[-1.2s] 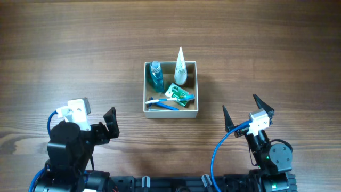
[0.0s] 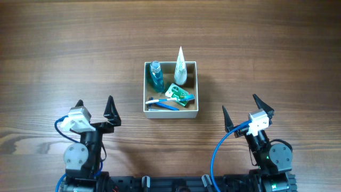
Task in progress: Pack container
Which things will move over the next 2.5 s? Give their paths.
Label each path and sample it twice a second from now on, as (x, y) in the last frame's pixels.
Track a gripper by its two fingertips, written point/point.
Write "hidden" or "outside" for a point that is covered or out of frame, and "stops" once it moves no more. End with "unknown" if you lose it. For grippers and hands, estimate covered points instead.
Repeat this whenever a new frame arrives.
robot's left gripper: (82, 100)/(110, 96) (88, 103)/(115, 100) stops

